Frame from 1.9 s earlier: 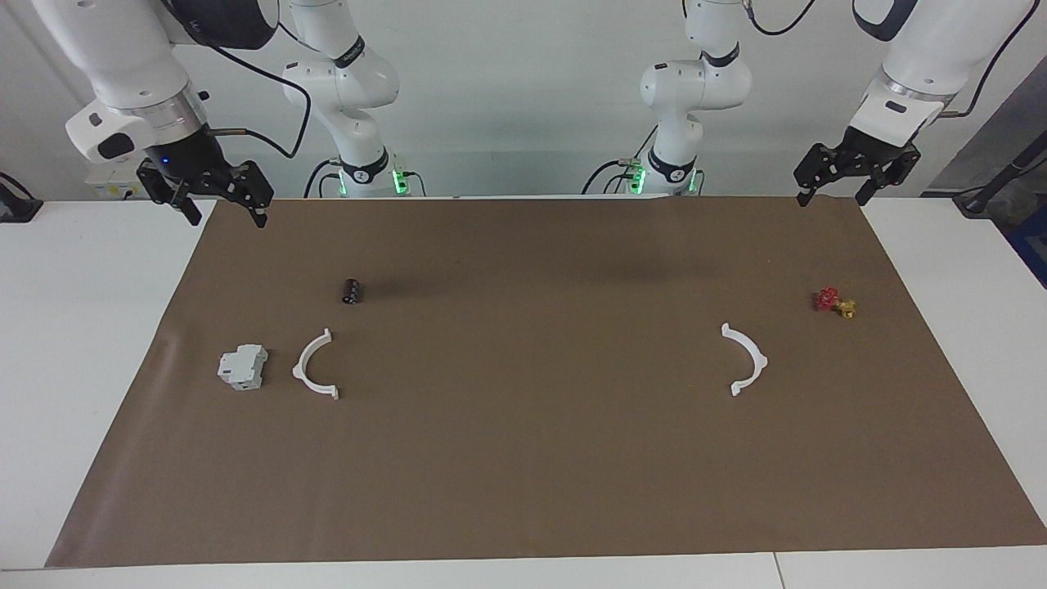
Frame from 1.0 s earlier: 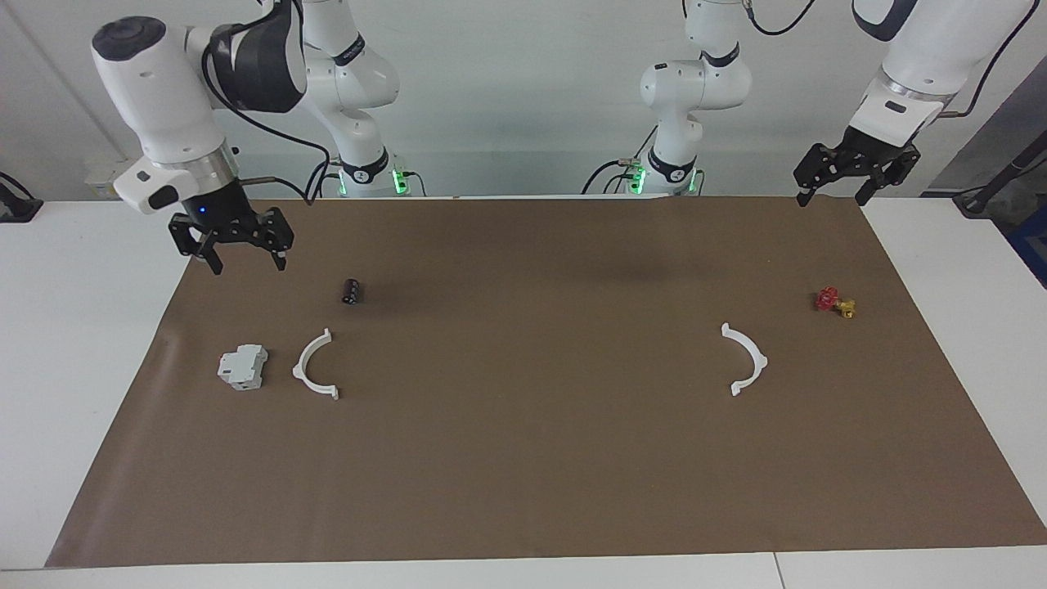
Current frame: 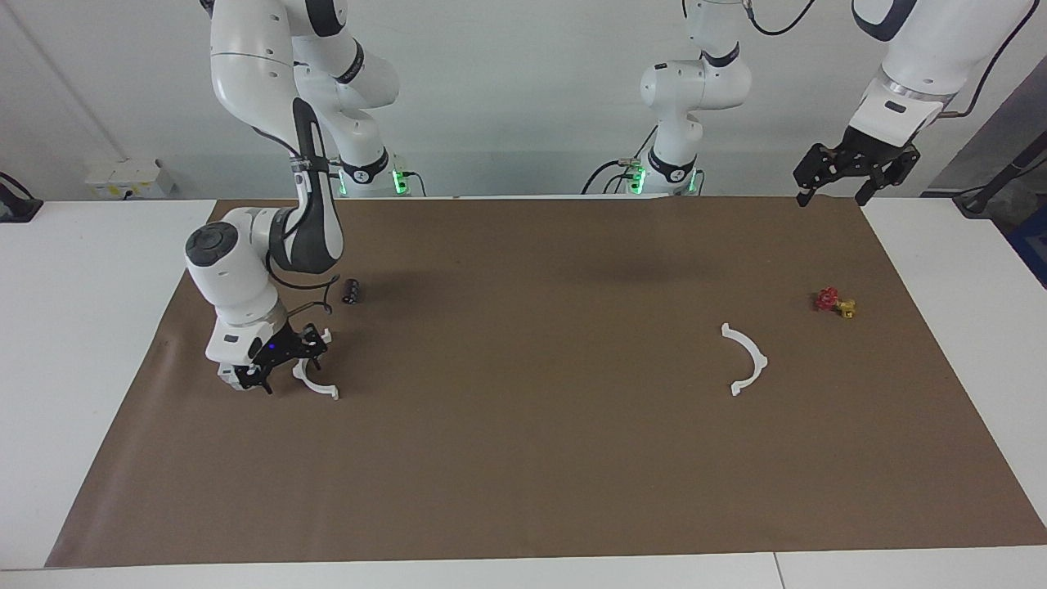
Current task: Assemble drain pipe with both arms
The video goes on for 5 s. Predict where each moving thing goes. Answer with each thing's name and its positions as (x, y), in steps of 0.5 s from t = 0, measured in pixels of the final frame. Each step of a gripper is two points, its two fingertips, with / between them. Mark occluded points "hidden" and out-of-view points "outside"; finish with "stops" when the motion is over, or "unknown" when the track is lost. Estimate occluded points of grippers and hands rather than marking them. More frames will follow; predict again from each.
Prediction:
white half-ring pipe clamp: (312, 365) (312, 365) (308, 363) (384, 352) (466, 334) (519, 328) (535, 329) stops
left gripper: (268, 391)/(319, 365) (287, 385)/(311, 369) (285, 380)/(299, 371) (363, 362)/(376, 358) (447, 341)/(458, 337) (496, 339)/(508, 334) (515, 337)/(526, 332) (518, 335)/(535, 330) (491, 331)/(528, 324) (389, 319)/(443, 316) (267, 287)/(321, 292)
right gripper: (802, 206)/(861, 205) (800, 206)/(861, 206) (800, 208)/(861, 208) (799, 218)/(858, 218) (795, 230)/(852, 230) (779, 261)/(834, 259) (760, 303)/(814, 303) (748, 335)/(799, 332) (742, 357)/(791, 353) (741, 366)/(786, 359) (745, 368)/(779, 363)

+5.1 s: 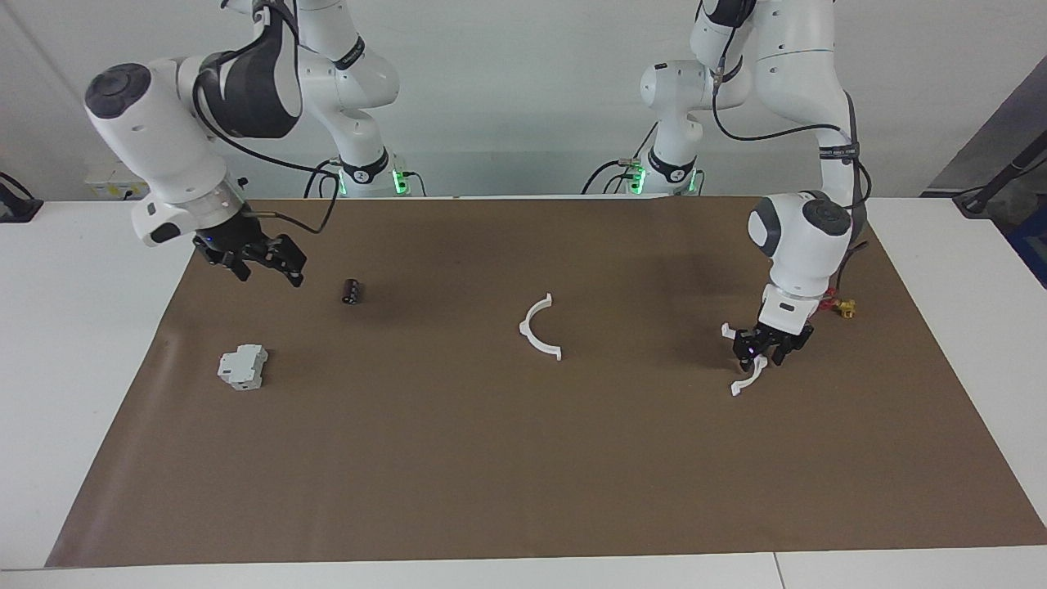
white half-ring pipe clamp: (748, 358) (743, 366) (696, 363) (628, 345) (590, 328) (577, 319) stops
left gripper: (244, 280)/(298, 286) (184, 217)/(247, 224) (185, 209)/(250, 213) stops
right gripper: (746, 368)/(777, 363) (752, 368)/(766, 366) (705, 368)/(719, 366) (638, 349)/(649, 349) (599, 330)/(610, 330) (587, 320)/(598, 320) (586, 323)/(597, 323) stops

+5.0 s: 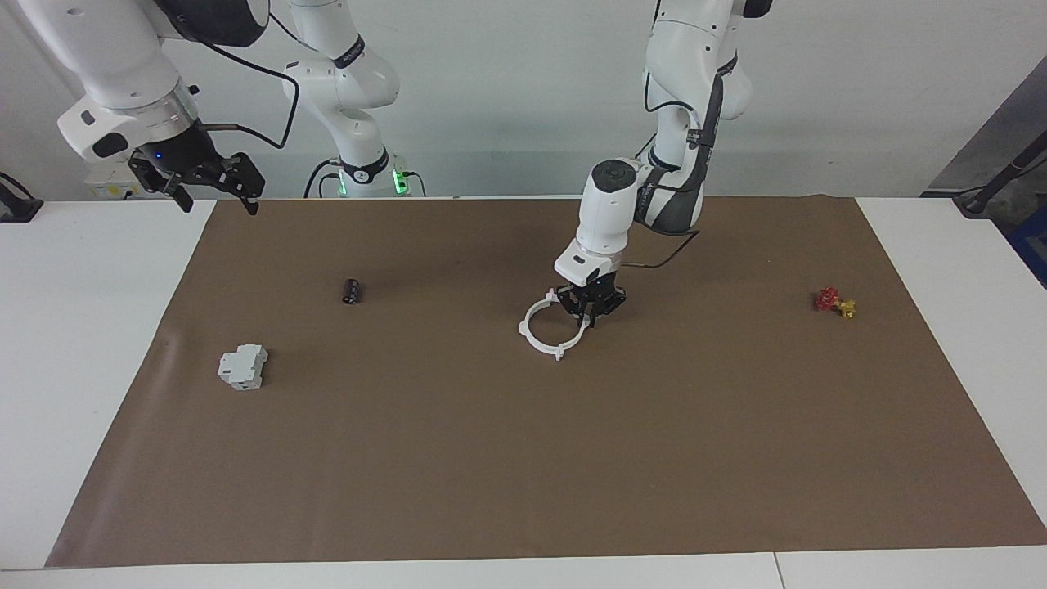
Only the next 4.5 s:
right gripper: (581, 326)/(592, 326) (601, 318)/(623, 318) (639, 306)/(675, 306) (676, 294)/(726, 294) (758, 253)/(818, 254) (787, 227)/(850, 230) (798, 219)/(862, 223) (812, 206)/(876, 209) stops

